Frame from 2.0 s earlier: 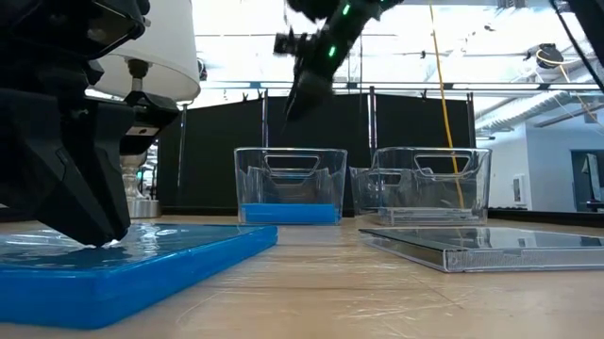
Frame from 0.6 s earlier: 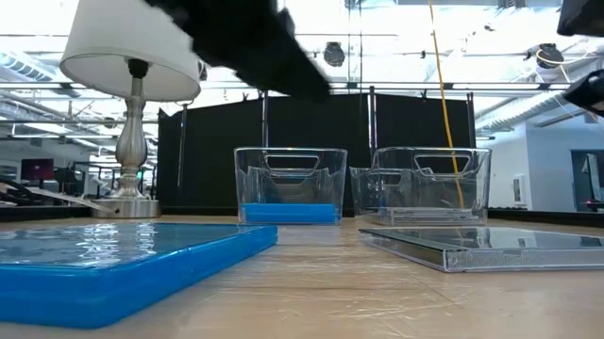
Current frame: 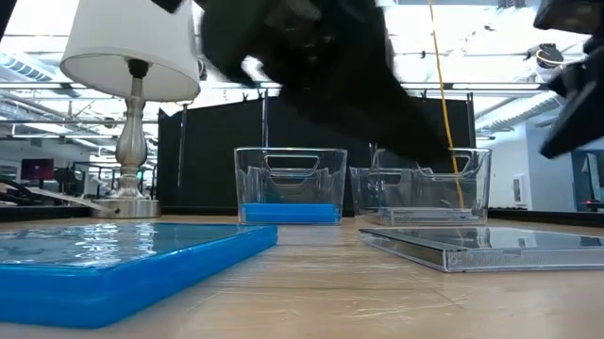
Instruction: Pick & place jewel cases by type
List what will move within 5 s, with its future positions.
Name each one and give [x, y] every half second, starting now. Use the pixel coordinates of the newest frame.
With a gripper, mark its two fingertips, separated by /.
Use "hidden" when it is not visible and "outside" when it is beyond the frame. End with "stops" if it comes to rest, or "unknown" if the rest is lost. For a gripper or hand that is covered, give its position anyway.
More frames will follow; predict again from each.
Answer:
clear CD jewel case with black tray: [491, 247] [491, 247] [491, 247] [491, 247] [491, 247] [491, 247] [494, 246] [496, 245] [498, 243] [496, 240] [476, 231]
left gripper: [442, 164]/[448, 157] [431, 170]/[441, 163] [421, 177]/[435, 168] [424, 172]/[436, 163] [435, 168]/[448, 156] [440, 206]/[455, 196] [460, 281]/[479, 269] [449, 285]/[468, 273] [430, 268]/[446, 260] [413, 252]/[426, 246] [404, 236]/[415, 231]
right gripper: [547, 157]/[541, 151] [518, 156]/[512, 151] [488, 156]/[482, 151] [490, 173]/[485, 168] [490, 185]/[485, 180] [493, 206]/[488, 201] [499, 224]/[481, 222] [507, 227]/[484, 226] [515, 226]/[491, 227] [521, 225]/[497, 226] [524, 222]/[499, 221]

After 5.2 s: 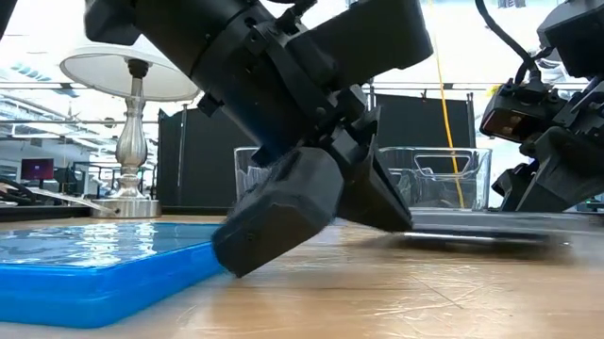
clear CD jewel case with black tray: [468, 228] [455, 225] [452, 225] [450, 229] [445, 233] [440, 234] [439, 233] [438, 232] [431, 220] [439, 179] [438, 166]
left gripper: [400, 230]/[411, 225] [392, 219]/[403, 214] [392, 218]/[404, 213] [394, 221]/[406, 216] [400, 225]/[411, 221] [403, 230]/[415, 225] [406, 236]/[417, 230] [408, 241]/[419, 235] [412, 248]/[424, 242] [412, 241]/[424, 236] [412, 238]/[424, 234]
right gripper: [525, 221]/[500, 219] [525, 221]/[502, 218] [529, 224]/[504, 218] [536, 229]/[503, 218] [533, 229]/[496, 218] [527, 224]/[489, 216] [521, 215]/[483, 211] [515, 206]/[478, 206] [494, 176]/[458, 179] [505, 113]/[476, 129] [513, 101]/[480, 144]

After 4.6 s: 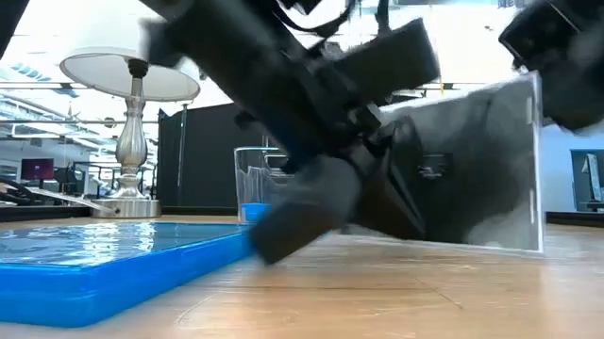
clear CD jewel case with black tray: [442, 169] [437, 166] [432, 165] [427, 164] [435, 166] [441, 170] [438, 180] [440, 180] [432, 183] [414, 175] [407, 155]
left gripper: [412, 238]/[424, 234] [412, 238]/[424, 234] [415, 237]/[427, 233] [434, 216]/[445, 209] [448, 196]/[464, 186] [459, 178]/[478, 162] [460, 169]/[477, 144] [470, 161]/[485, 140] [471, 144]/[482, 138] [465, 158]/[476, 151] [356, 122]/[365, 116]
right gripper: [510, 99]/[481, 118] [514, 102]/[479, 151] [481, 96]/[489, 164] [496, 91]/[496, 166] [493, 96]/[496, 162] [489, 103]/[497, 159] [488, 121]/[497, 160] [497, 147]/[491, 153] [484, 188]/[488, 179] [470, 165]/[474, 161] [453, 139]/[458, 135]

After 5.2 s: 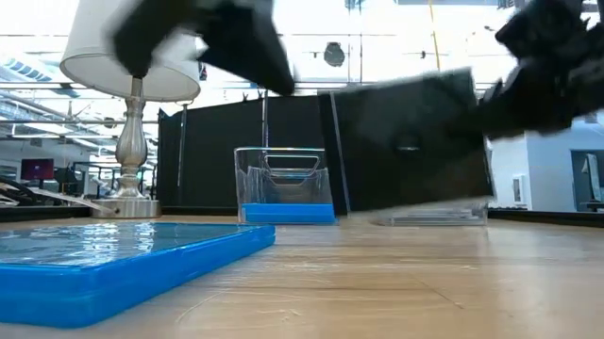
clear CD jewel case with black tray: [407, 143] [404, 25] [415, 48] [401, 127] [402, 168] [407, 174] [408, 194] [408, 205] [408, 205] [412, 205] [419, 205]
clear plastic bin with CD cases: [423, 186] [423, 186] [423, 186] [422, 186] [417, 186] [411, 186] [409, 186] [409, 186] [409, 186] [412, 186] [419, 186]
left gripper: [285, 94]/[293, 89] [165, 108]/[174, 103] [170, 157]/[178, 151] [171, 160]/[179, 154] [162, 171]/[172, 166] [162, 171]/[172, 166] [163, 171]/[172, 166] [177, 154]/[186, 148] [191, 144]/[199, 138] stops
right gripper: [445, 127]/[451, 123] [437, 10]/[444, 8] [433, 27]/[439, 24] [411, 103]/[420, 101] [411, 144]/[421, 143] [417, 145]/[434, 150] [412, 136]/[432, 140] [408, 119]/[426, 118] [414, 131]/[431, 127] [420, 155]/[433, 151] [424, 173]/[429, 171]

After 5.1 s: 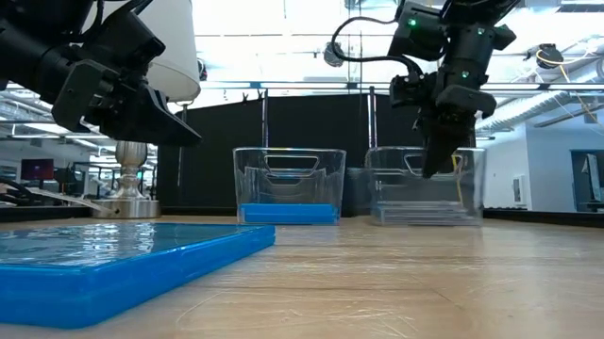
left gripper: [192, 145]/[201, 139] [193, 144]/[202, 139] [193, 143]/[202, 138] [192, 144]/[201, 139] [190, 147]/[199, 142] [188, 150]/[198, 144] [187, 151]/[197, 145] [187, 151]/[196, 145] [186, 152]/[195, 145] [59, 133]/[73, 124] outside
right gripper: [425, 177]/[428, 175] [414, 174]/[418, 172] [368, 132]/[369, 128] [333, 120]/[330, 115] [319, 145]/[316, 141] [306, 170]/[302, 166] [296, 161]/[292, 157] [288, 142]/[284, 138] [279, 124]/[276, 120] [285, 34]/[281, 27] [270, 128]/[267, 122]

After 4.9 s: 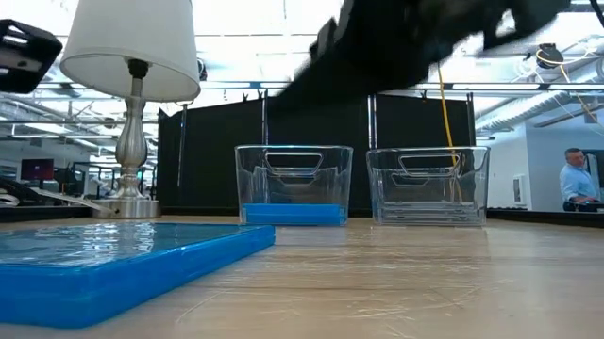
blue Blu-ray case: [109, 264] [109, 264] [109, 264] [93, 265] [89, 266] [89, 266] [91, 266] [77, 265] [75, 262] [80, 235] [80, 191]
right gripper: [271, 115]/[267, 109] [269, 180]/[264, 175] [288, 213]/[282, 206] [293, 223]/[287, 216] [290, 221]/[285, 214] [291, 222]/[285, 214] [279, 202]/[273, 195] [217, 238]/[211, 231] [217, 238]/[211, 231] [222, 237]/[216, 229] [226, 241]/[218, 232]

